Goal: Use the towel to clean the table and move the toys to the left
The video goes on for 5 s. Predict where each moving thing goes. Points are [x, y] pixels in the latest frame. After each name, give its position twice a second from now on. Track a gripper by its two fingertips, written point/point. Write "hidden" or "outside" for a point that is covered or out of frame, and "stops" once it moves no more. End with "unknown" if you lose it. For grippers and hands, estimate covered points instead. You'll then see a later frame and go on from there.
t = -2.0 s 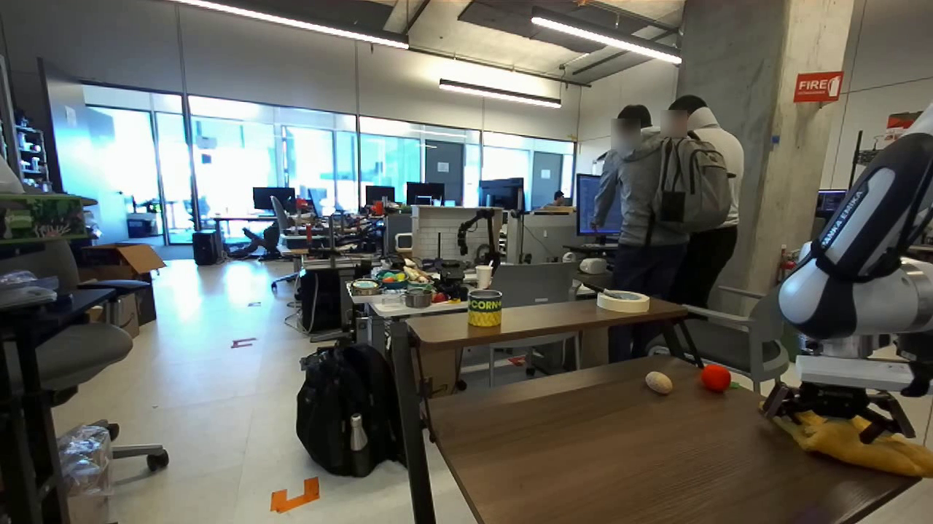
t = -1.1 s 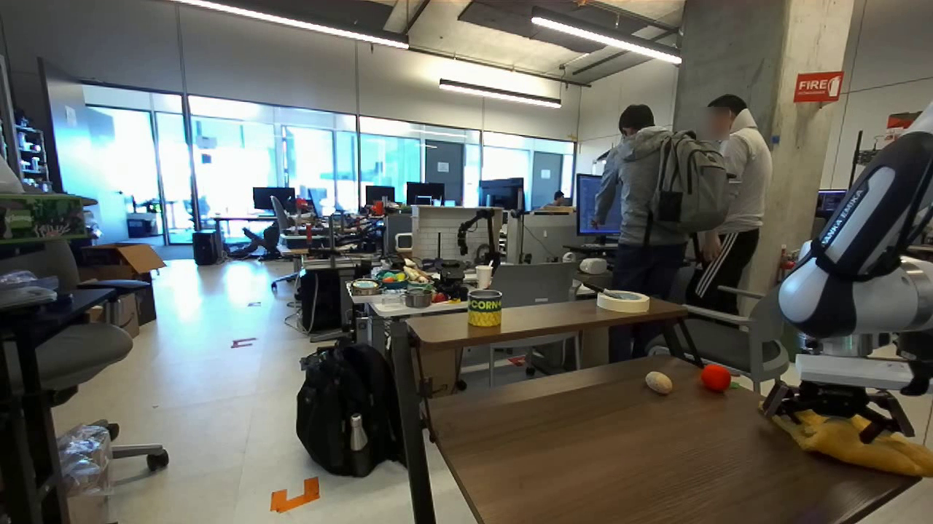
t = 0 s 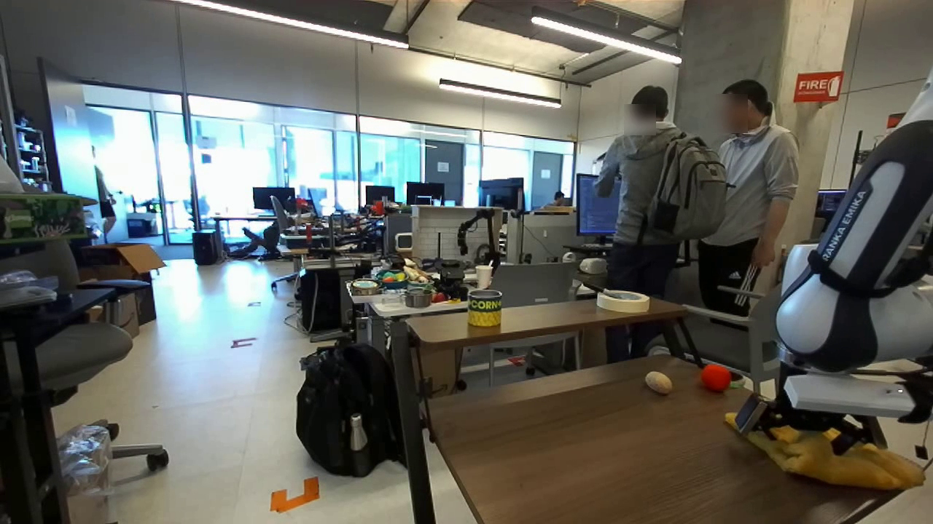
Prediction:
yellow towel: [825, 454] [776, 461] [710, 483] [723, 470] [737, 457] [743, 451] [719, 470] [689, 488] [635, 504] [638, 492] [661, 464]
gripper: [843, 469]/[774, 461] [789, 472]/[725, 470] [724, 493]/[663, 501] [775, 455]/[715, 455] [826, 440]/[764, 436] [744, 459]/[689, 466] [722, 493]/[668, 511] [719, 494]/[666, 514] outside [655, 489]/[608, 508] [700, 454]/[654, 461]

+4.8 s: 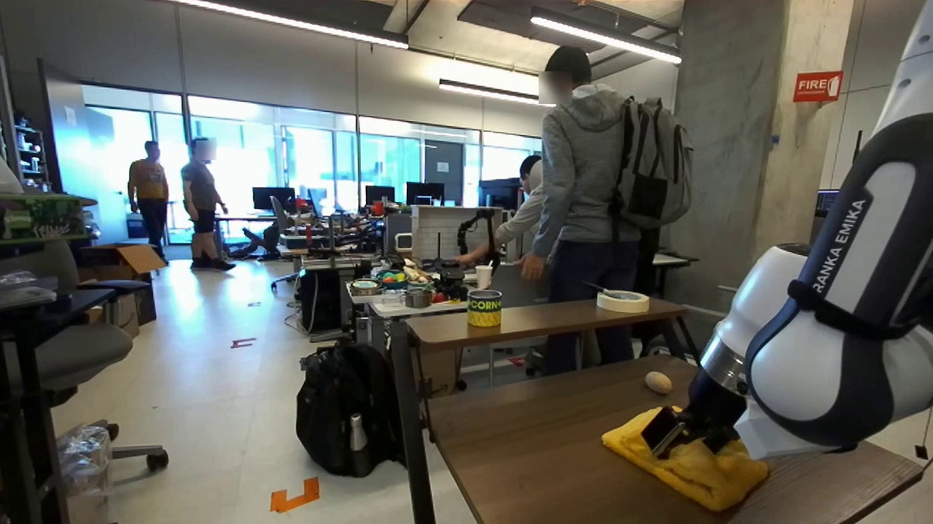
yellow towel: [688, 458] [621, 472] [570, 483] [576, 480] [581, 477] stops
gripper: [704, 456]/[657, 463] [639, 466]/[593, 483] [582, 434]/[533, 452] [641, 436]/[593, 444] [623, 411]/[574, 418] [687, 350]/[633, 350] [704, 342]/[649, 341] [704, 316]/[651, 308] [717, 336]/[666, 328] [686, 346]/[637, 338] [684, 357]/[637, 355]

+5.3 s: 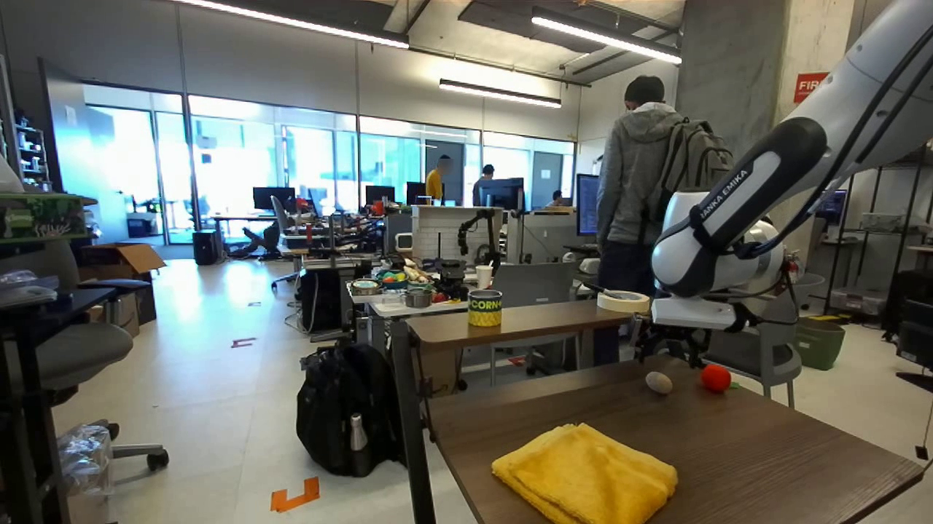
beige toy potato: [659, 383] [663, 381] [660, 382] [653, 381] [639, 376] [618, 372] [556, 362] [522, 373] [524, 399] [530, 399] [535, 398]
gripper: [689, 365]/[642, 361] [714, 377]/[666, 373] [694, 374]/[647, 368] [666, 378]/[624, 372] [649, 385]/[633, 382] [622, 381]/[619, 380] [547, 360]/[543, 359] [520, 375]/[516, 374] [522, 408]/[518, 407] [560, 394]/[530, 394] [680, 345]/[630, 344]

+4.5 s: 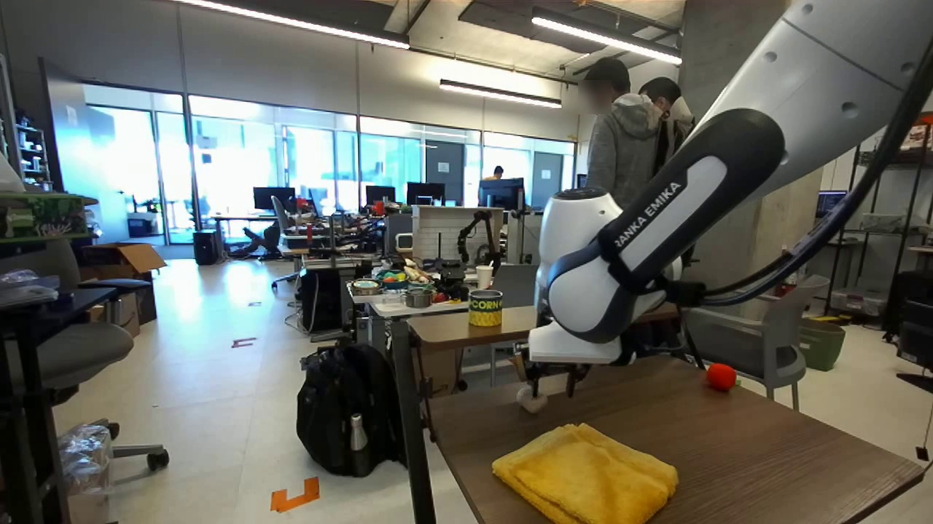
red plush toy fruit: [720, 377] [720, 377] [721, 377] [725, 378] [720, 377] [696, 372] [665, 364] [631, 354] [561, 368] [537, 377] [519, 389]
gripper: [565, 391]/[534, 391] [689, 345]/[639, 344] [773, 379]/[721, 371] [766, 386]/[720, 375] [744, 374]/[699, 362] [716, 383]/[671, 374] [685, 381]/[665, 377] [639, 368]/[624, 367] [565, 372]/[551, 375] [537, 374]/[526, 381] [514, 396]/[507, 407]

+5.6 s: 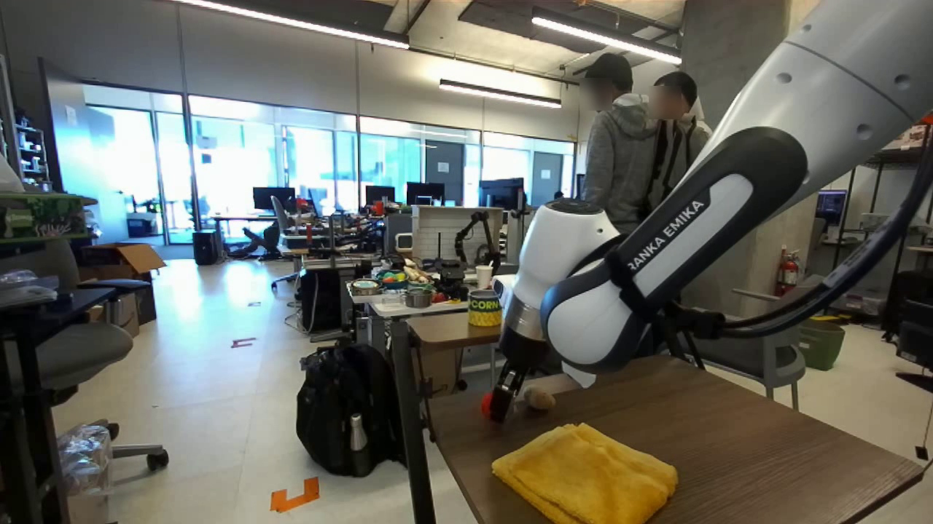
yellow towel: [586, 475] [586, 475] [586, 475] [586, 475] [586, 475] [580, 478] [600, 467] [627, 453] [654, 439] [684, 422] [685, 413]
gripper: [508, 391]/[497, 416] [530, 380]/[512, 412] [602, 402]/[582, 428] [629, 451]/[621, 491] [629, 451]/[621, 491] [595, 458]/[589, 502] [596, 479]/[588, 523] [597, 479]/[588, 522] [664, 455]/[642, 479] [703, 436]/[671, 444] [700, 431]/[665, 437]

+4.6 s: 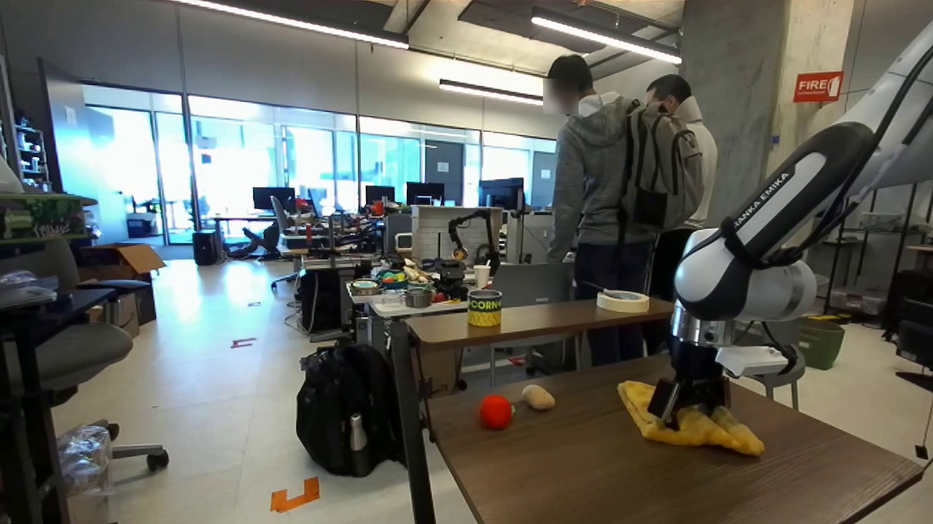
yellow towel: [688, 419] [684, 411] [687, 403] [687, 393] [678, 385] [650, 391] [645, 394] [648, 395] [655, 395] [668, 393] [681, 392]
gripper: [703, 435]/[670, 444] [699, 424]/[661, 427] [715, 392]/[669, 385] [722, 399]/[674, 389] [716, 386]/[670, 377] [666, 383]/[624, 388] [659, 383]/[621, 394] [672, 387]/[628, 394] [671, 387]/[629, 395] [679, 380]/[650, 394] [685, 382]/[669, 392]

